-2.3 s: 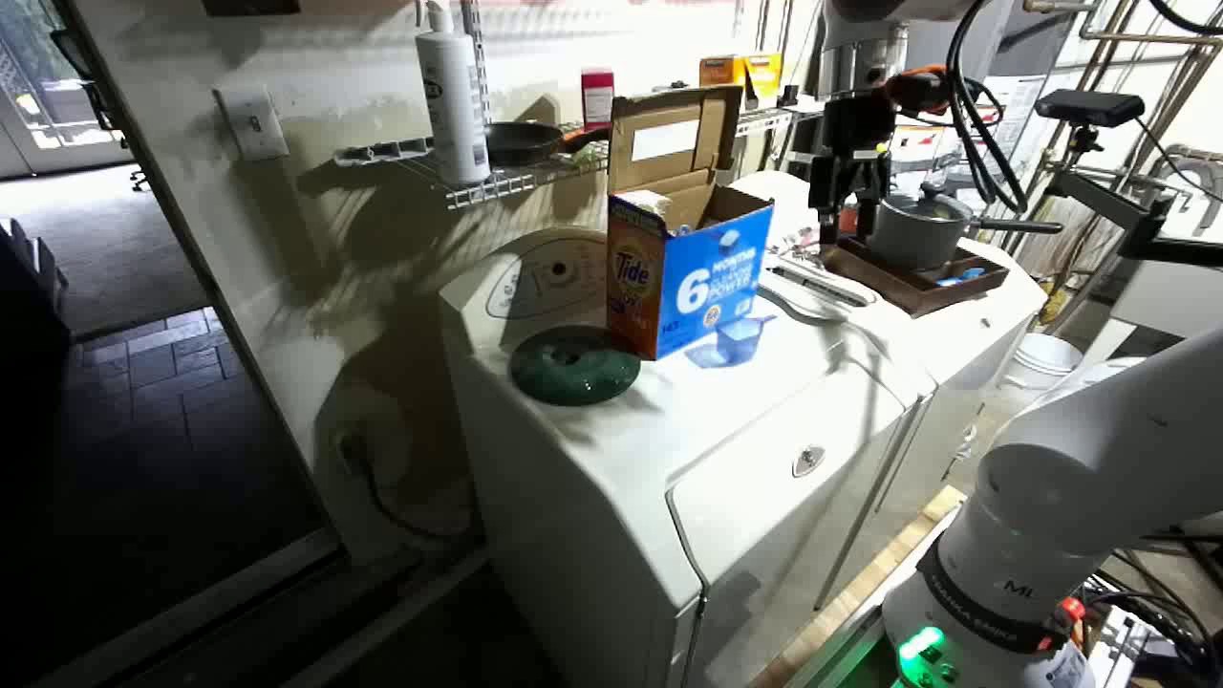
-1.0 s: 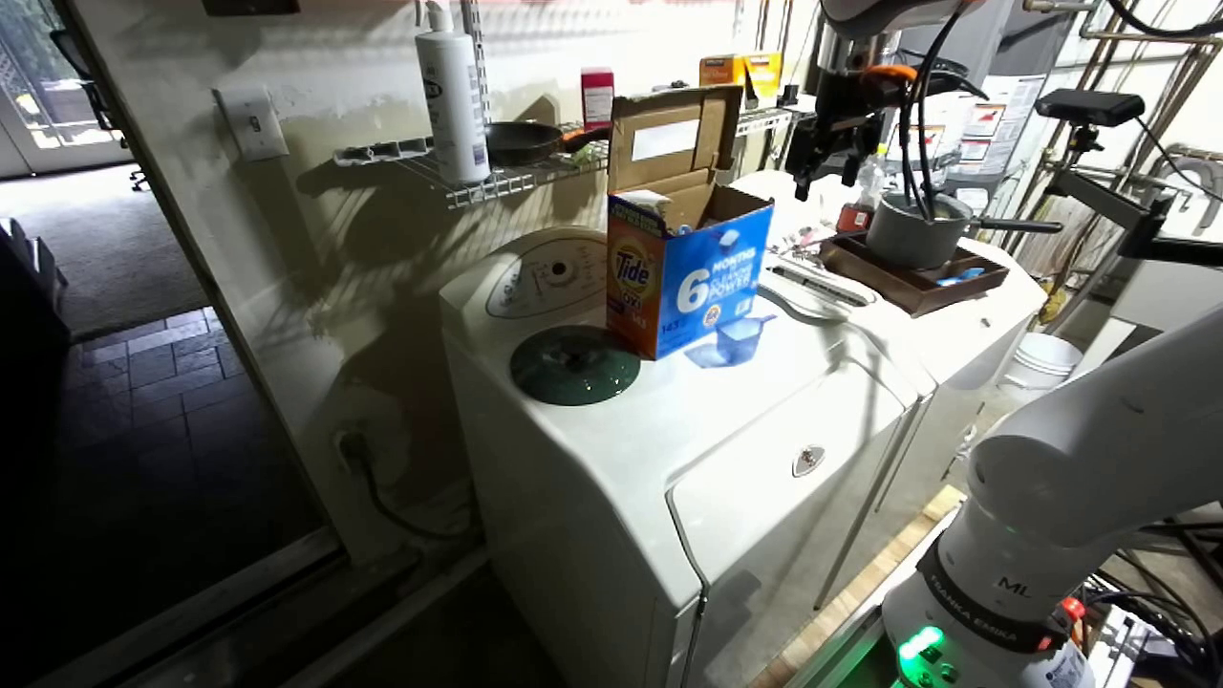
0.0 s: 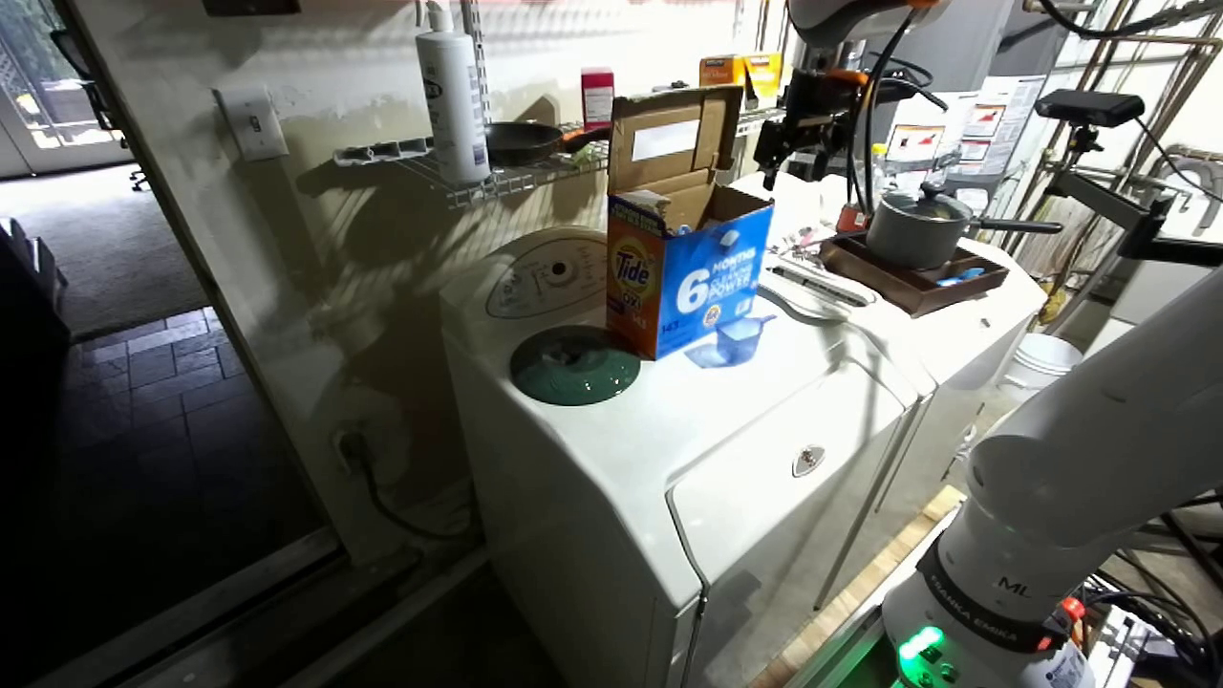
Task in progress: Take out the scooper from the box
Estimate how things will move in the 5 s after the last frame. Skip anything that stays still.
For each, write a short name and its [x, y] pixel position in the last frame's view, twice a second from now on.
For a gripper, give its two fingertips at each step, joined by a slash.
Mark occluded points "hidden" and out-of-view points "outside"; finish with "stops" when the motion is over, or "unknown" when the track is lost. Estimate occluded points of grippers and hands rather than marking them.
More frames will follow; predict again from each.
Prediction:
gripper: [814, 179]/[769, 188] [786, 184]/[741, 188] [771, 200]/[727, 205] [762, 200]/[719, 204] [749, 202]/[707, 206] [743, 205]/[702, 209] [741, 206]/[700, 210] [724, 216]/[685, 218] [719, 221]/[681, 223] stops

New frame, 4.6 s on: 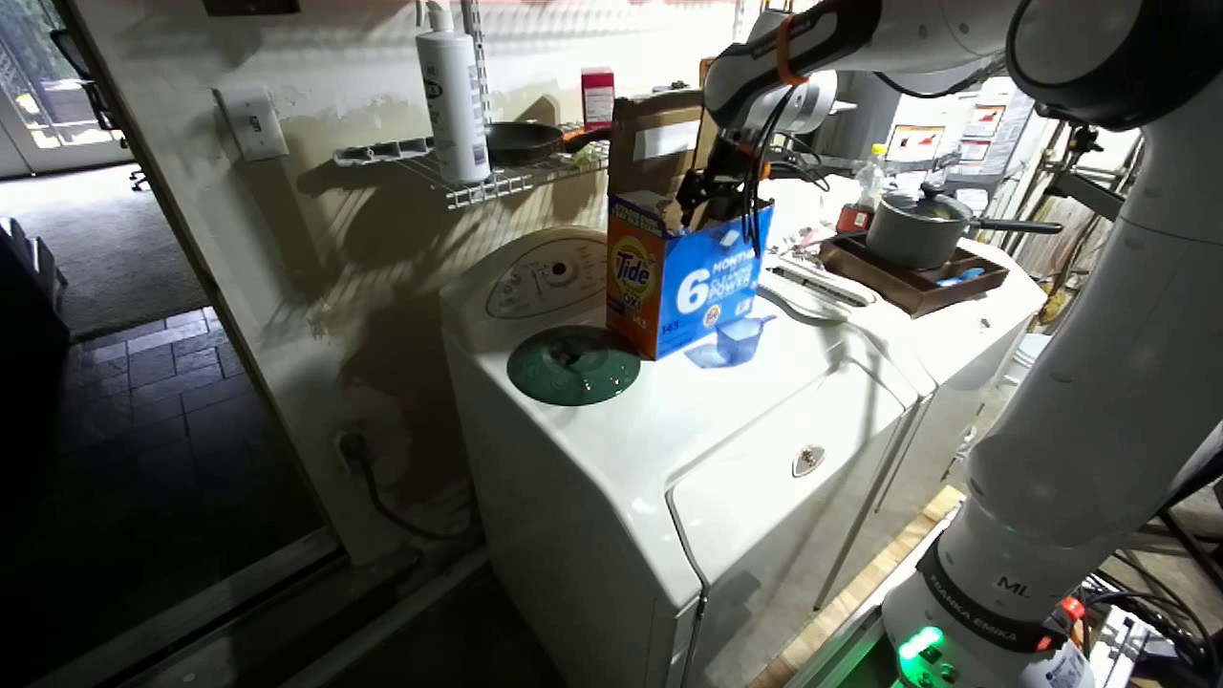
gripper: [724, 223]/[686, 225] [725, 228]/[687, 230] [725, 235]/[687, 237] [727, 243]/[689, 246] [724, 245]/[687, 246] [721, 241]/[684, 242] [717, 237]/[680, 239] stops

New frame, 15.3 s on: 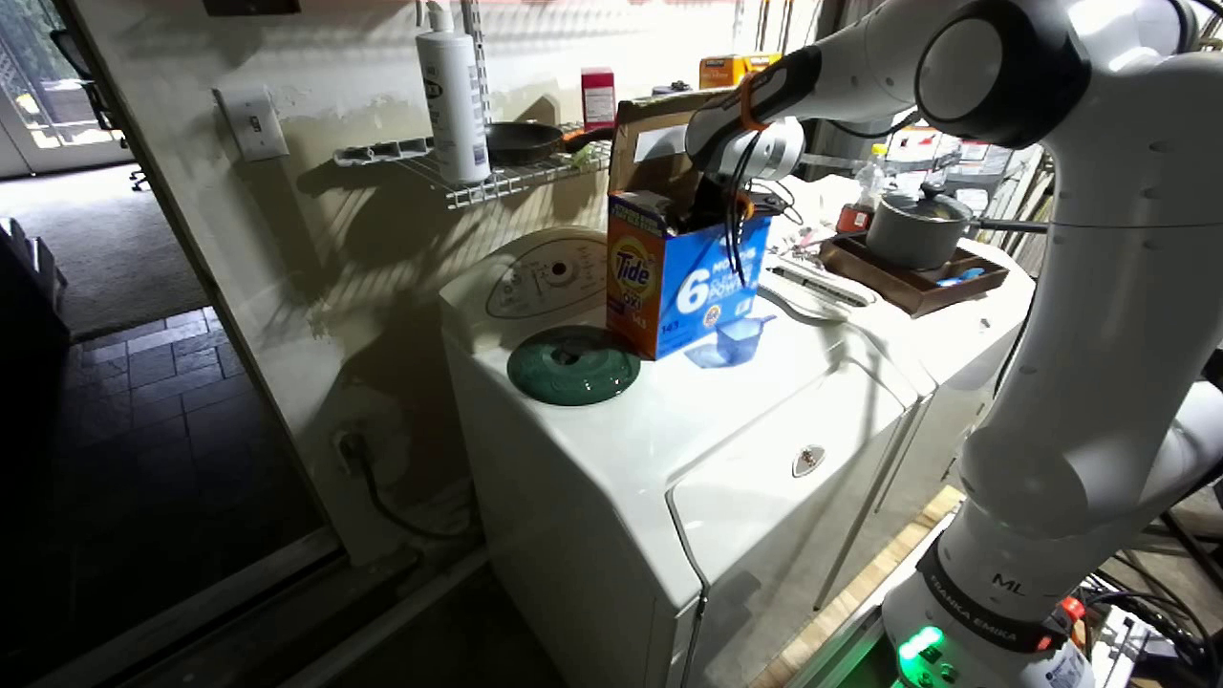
blue plastic scoop: hidden hidden hidden hidden hidden [714, 218] [726, 200] [744, 188] [762, 184] [771, 186] [772, 191]
gripper: [690, 256]/[687, 257] [693, 251]/[690, 251] [699, 250]/[695, 251] [704, 243]/[701, 244] [711, 226]/[708, 227] [714, 204]/[712, 206] [721, 186]/[719, 188] [742, 171]/[739, 173] [764, 171]/[760, 172] [774, 165]/[770, 165] [780, 166]/[776, 166]

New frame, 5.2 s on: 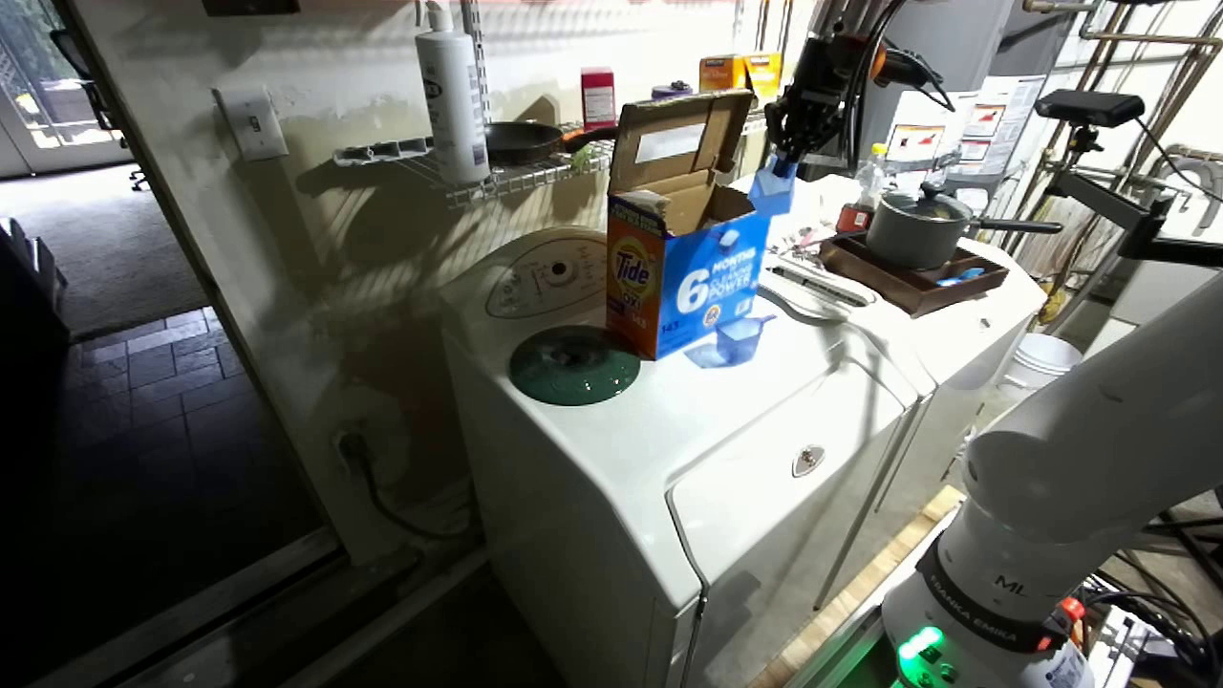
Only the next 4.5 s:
blue plastic scoop: [772, 193] [779, 226] [793, 260] [816, 289] [826, 306] [822, 323] [812, 330] [802, 333] [796, 334] [791, 334]
gripper: [784, 176]/[779, 175] [791, 212]/[786, 211] [806, 247]/[801, 246] [834, 275]/[830, 274] [847, 294]/[843, 293] [842, 315]/[837, 314] [830, 319]/[826, 317] [820, 321]/[816, 319] [821, 324]/[808, 319] [832, 309]/[797, 293]

